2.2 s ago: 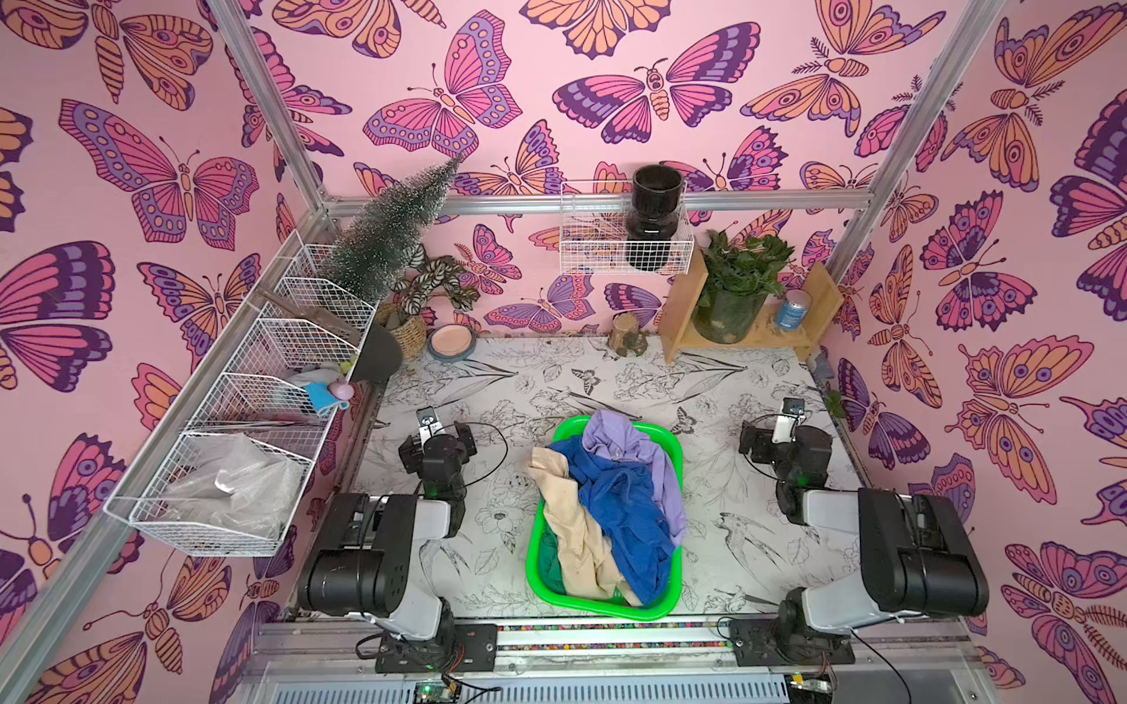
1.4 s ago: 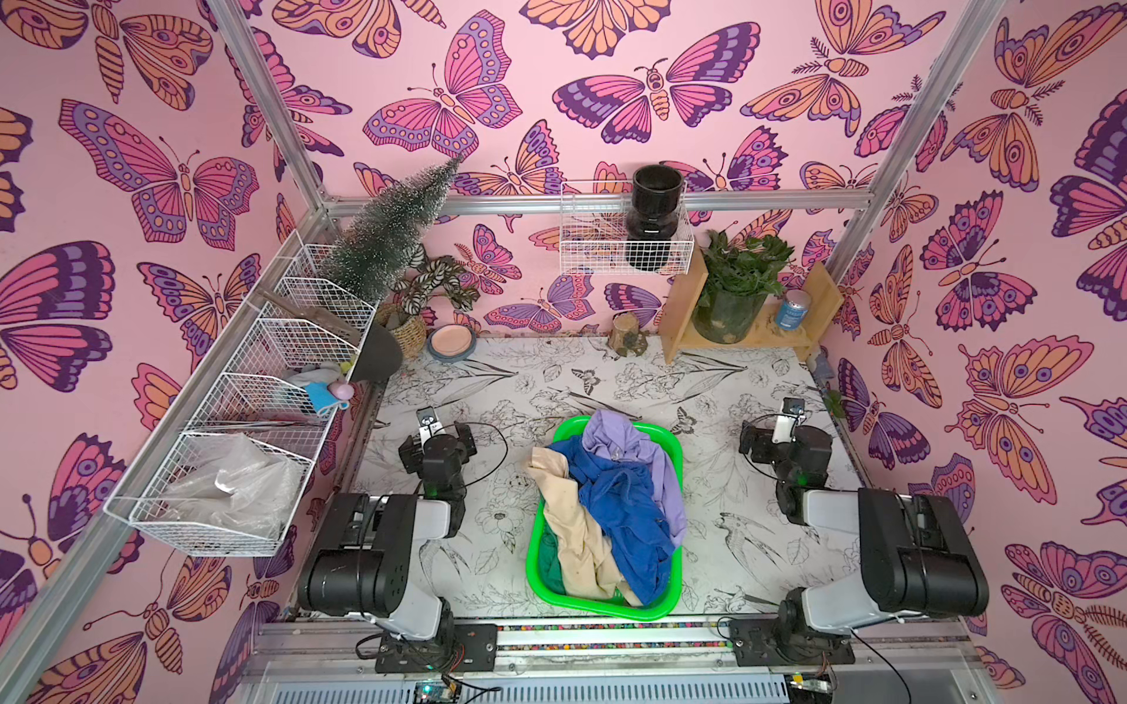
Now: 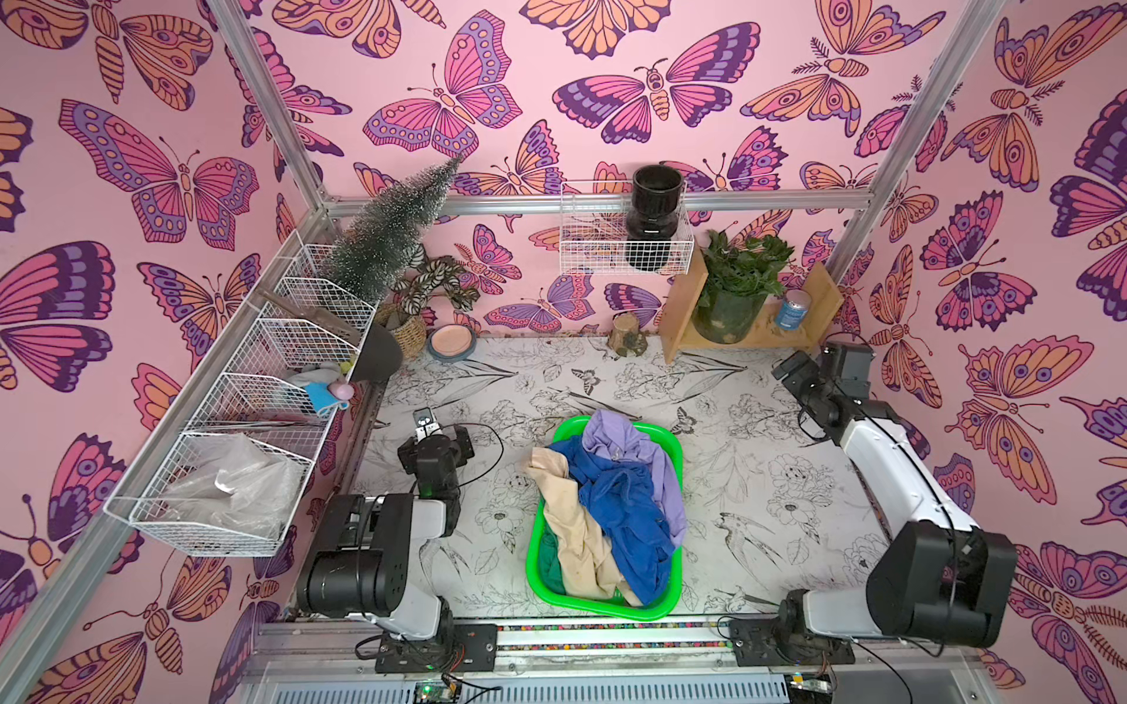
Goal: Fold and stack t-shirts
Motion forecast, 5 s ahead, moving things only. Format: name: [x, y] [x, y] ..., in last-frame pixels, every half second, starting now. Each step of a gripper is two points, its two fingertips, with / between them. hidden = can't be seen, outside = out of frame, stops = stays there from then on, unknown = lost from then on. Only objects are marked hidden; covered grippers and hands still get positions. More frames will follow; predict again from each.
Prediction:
beige t-shirt: [578, 532] [578, 532] [579, 533] [581, 537] [620, 373] [538, 298] [451, 272] [484, 294] [537, 294] [575, 320] [618, 349]
green plastic basket: [606, 519] [606, 519] [606, 519] [606, 519] [604, 517] [604, 517] [602, 517] [573, 527] [558, 532] stops
blue t-shirt: [623, 514] [623, 514] [624, 514] [625, 514] [655, 447] [652, 456] [645, 464] [586, 473] [559, 479] stops
lavender t-shirt: [641, 465] [641, 465] [641, 465] [641, 465] [662, 484] [657, 494] [650, 505] [611, 511] [593, 512] stops
dark green t-shirt: [565, 547] [565, 547] [565, 547] [565, 547] [572, 530] [573, 530] [573, 531] [544, 546] [530, 554] stops
robot's left gripper: [414, 439]/[456, 427] [463, 381]/[507, 369] [530, 453]/[570, 448] [563, 439]/[564, 439] [633, 219]/[636, 219] [583, 98]/[586, 100] [320, 43]/[325, 44] [428, 100]/[432, 100] [457, 111]/[461, 112] [590, 117]/[593, 117] [656, 183]/[657, 182]
robot's right gripper: [784, 364]/[814, 397] [764, 387]/[812, 408] [756, 411]/[806, 426] [755, 416]/[802, 428] [748, 413]/[788, 425] [743, 413]/[779, 424] [691, 469]/[691, 469] [590, 449]/[590, 449] [649, 397]/[649, 397] [799, 390]/[800, 390] [790, 397]/[790, 397]

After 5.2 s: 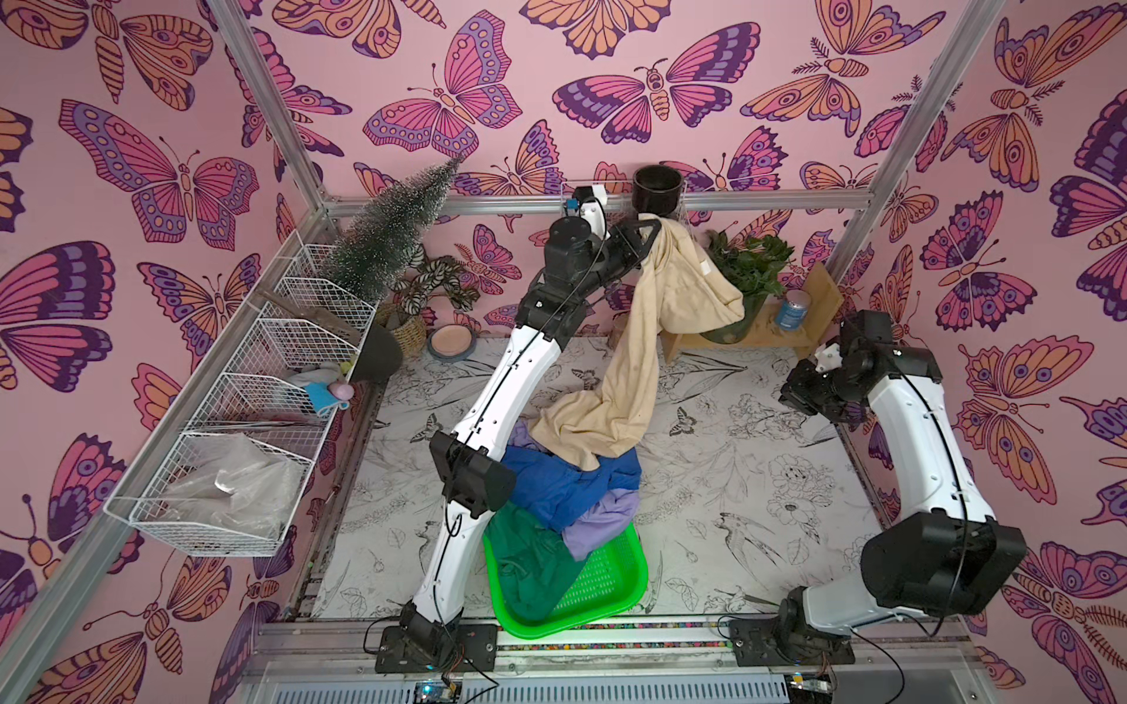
beige t-shirt: [636, 361] [626, 404] [621, 429] [623, 429] [622, 431] [610, 437] [600, 442] stops
green plastic basket: [558, 532] [558, 532] [558, 532] [558, 532] [543, 529] [468, 508] [408, 498] [410, 499] [429, 501] [404, 500] [390, 503]
blue t-shirt: [560, 480] [560, 480] [560, 480] [560, 480] [547, 472] [465, 454] [382, 461] [363, 467] [380, 460] [358, 472] [347, 480]
lavender t-shirt: [593, 512] [593, 512] [593, 512] [593, 512] [571, 509] [499, 483] [432, 470] [417, 472] [424, 476] [405, 476] [398, 467]
dark green t-shirt: [530, 554] [530, 554] [530, 554] [530, 554] [516, 559] [450, 541] [403, 537] [407, 538] [432, 536] [420, 535] [408, 535]
robot's left gripper: [661, 224]/[662, 223] [677, 406]/[678, 406] [614, 408]/[629, 414] [555, 449]/[556, 449] [505, 526]/[506, 526] [421, 498]/[421, 498] [368, 505]/[368, 504] [482, 472]/[482, 472] [509, 498]/[509, 497] [433, 481]/[433, 481] [427, 464]/[427, 464]
robot's right gripper: [781, 399]/[781, 399] [779, 402]/[779, 402] [770, 400]/[786, 413] [763, 403]/[777, 415] [760, 408]/[773, 419] stops

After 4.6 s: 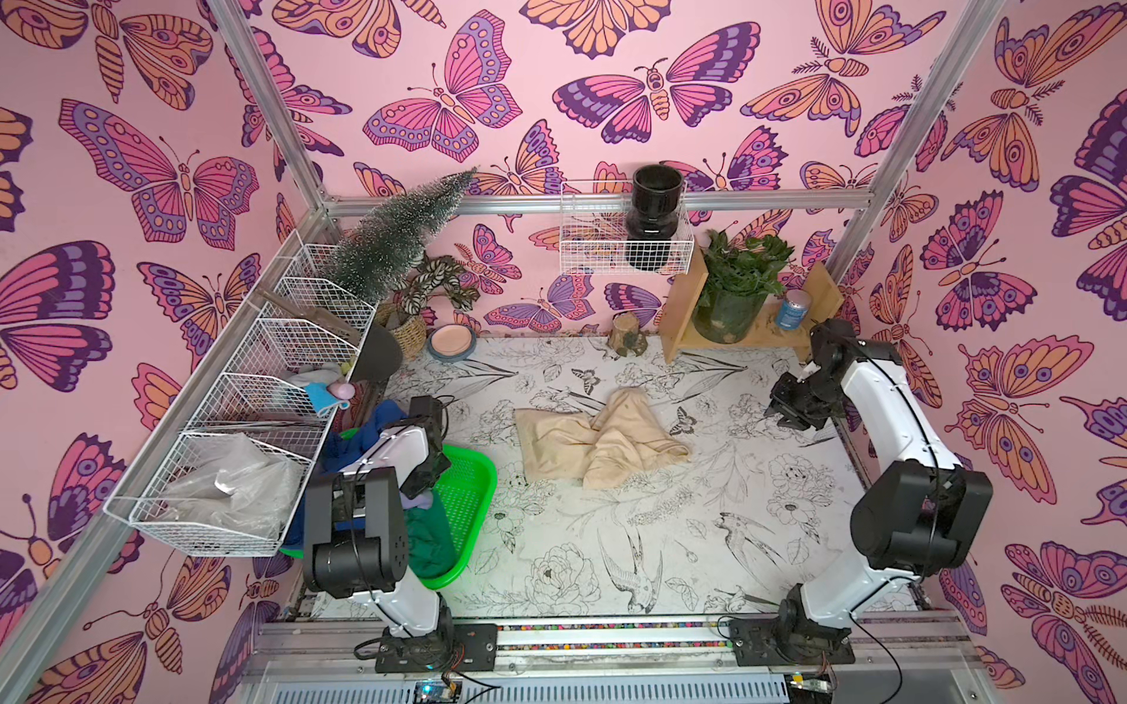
green plastic basket: [393, 500] [389, 503] [386, 503] [382, 503] [380, 491] [386, 486] [386, 486] [386, 486] [386, 486] [386, 482] [391, 459]
lavender t-shirt: [398, 475] [398, 465] [400, 465] [402, 465] [390, 453] [396, 447] [398, 447] [401, 448] [403, 451] [404, 447] [402, 430]
dark green t-shirt: [412, 535] [407, 535] [405, 537] [402, 537] [404, 516] [412, 509] [412, 509] [410, 509] [402, 511] [398, 509] [403, 481]
robot's left gripper: [419, 485]/[419, 485] [440, 450]/[440, 449] [488, 461]/[488, 461] [498, 504]/[498, 504] [491, 492]/[491, 491] [459, 402]/[459, 402] [501, 431]/[501, 431] [493, 486]/[493, 486] [480, 511]/[480, 511] [469, 552]/[469, 552] [450, 515]/[450, 515]

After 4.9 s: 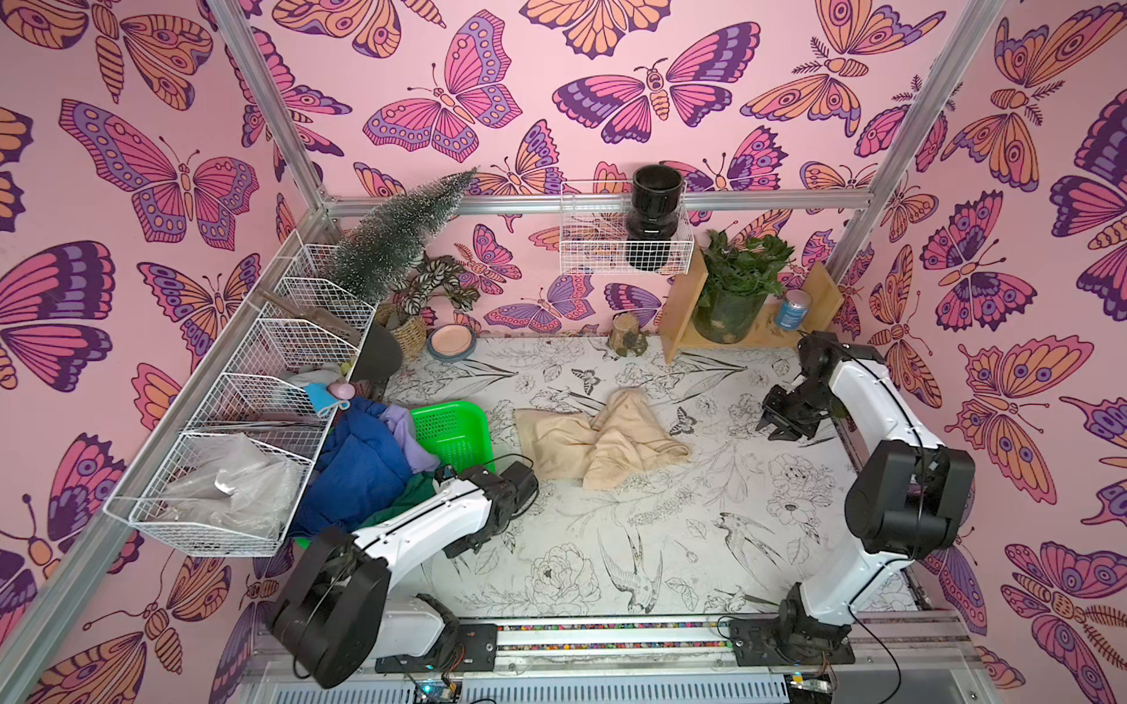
beige t-shirt: [600, 442] [600, 442] [600, 442] [600, 442] [601, 442] [603, 443] [604, 444] [609, 442] [670, 435] [671, 441] [667, 444]
green plastic basket: [387, 473] [401, 421] [407, 396] stops
blue t-shirt: [349, 470] [363, 427] [377, 408] stops
lavender t-shirt: [405, 438] [393, 407] stops
dark green t-shirt: [394, 500] [427, 429] [442, 396] stops
robot's left gripper: [451, 534]/[451, 534] [437, 451]/[437, 451] [472, 425]/[472, 425] [512, 437]/[512, 437] [522, 442]/[522, 442] [522, 453]/[522, 453] [522, 455]/[523, 455] [523, 455]/[523, 455] [526, 453]/[526, 453] [531, 444]/[531, 444] [518, 448]/[532, 441]
robot's right gripper: [756, 428]/[768, 437] [757, 426]/[769, 435] [757, 426]/[769, 435] [734, 418]/[756, 438] [641, 431]/[662, 438] [645, 451]/[667, 456] [634, 458]/[656, 461] [657, 447]/[657, 447] [770, 354]/[770, 354] [802, 370]/[802, 371] [795, 378]/[795, 378]

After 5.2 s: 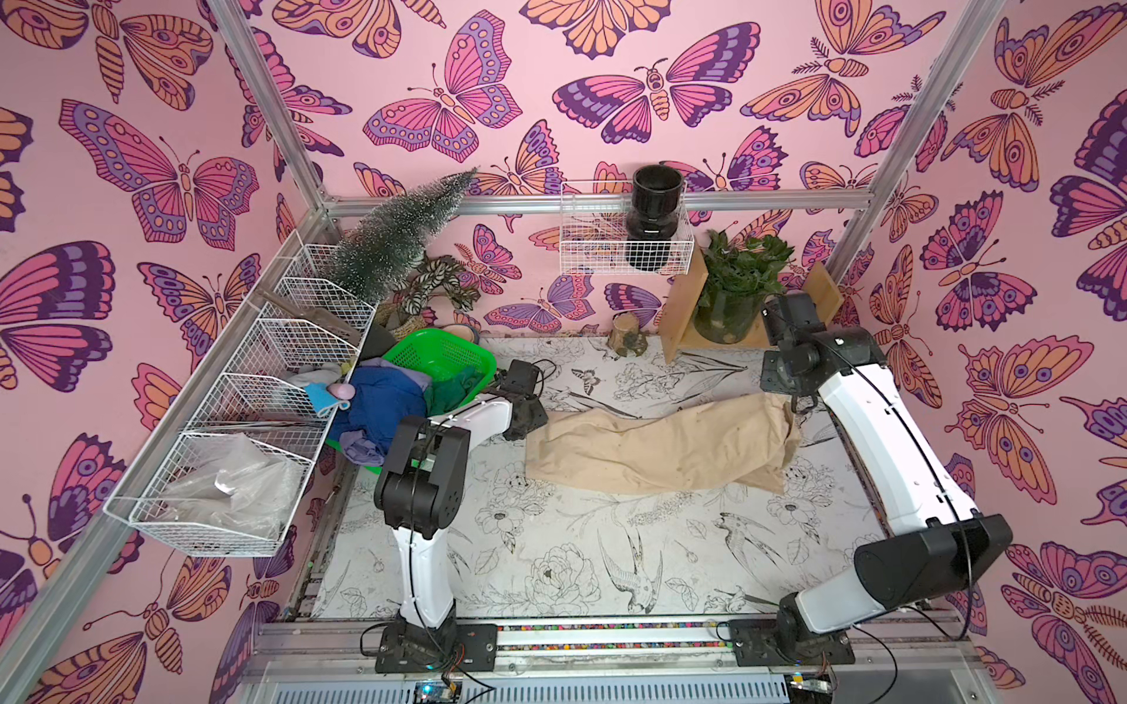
beige t-shirt: [666, 445] [666, 445] [646, 410] [643, 378] [643, 410] [639, 417] [627, 435] stops
robot's left gripper: [524, 427]/[539, 419] [544, 414]/[544, 414] [510, 339]/[511, 339] [436, 318]/[436, 318] [394, 337]/[394, 336] [445, 342]/[445, 342] [498, 362]/[498, 362] [497, 373]/[510, 367] [496, 471]/[511, 464] [490, 490]/[507, 479] [485, 495]/[503, 484]
robot's right gripper: [793, 379]/[793, 379] [797, 382]/[797, 382] [803, 376]/[803, 376] [882, 328]/[883, 328] [919, 357]/[919, 358] [869, 358]/[869, 358] [795, 372]/[800, 375] [800, 351]/[834, 374] [780, 383]/[821, 405] [769, 389]/[813, 409] [766, 396]/[810, 415]

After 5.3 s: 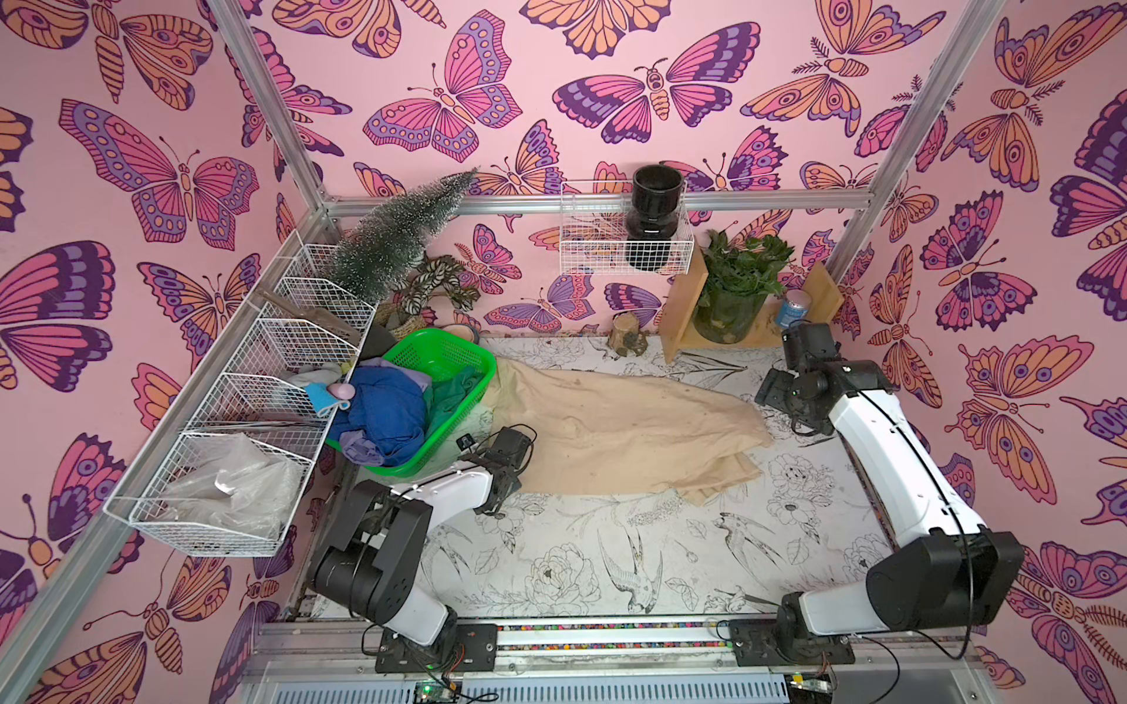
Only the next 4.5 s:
beige t-shirt: [620, 433] [621, 433] [622, 433] [622, 433] [622, 433] [622, 433] [622, 433] [622, 433] [627, 429] [643, 412]
robot's left gripper: [489, 490]/[492, 489] [503, 463]/[503, 463] [509, 455]/[510, 455] [504, 455]/[504, 455] [501, 452]/[501, 452] [503, 454]/[503, 453] [508, 450]/[508, 450] [522, 452]/[523, 452] [526, 448]/[526, 448] [525, 398]/[526, 397]
robot's right gripper: [769, 397]/[813, 417] [751, 425]/[782, 439] [731, 492]/[753, 501] [741, 491]/[761, 501] [746, 486]/[764, 496] [750, 477]/[767, 486] [752, 475]/[767, 484] [751, 467]/[751, 468] [764, 432]/[764, 432] [807, 375]/[807, 375]

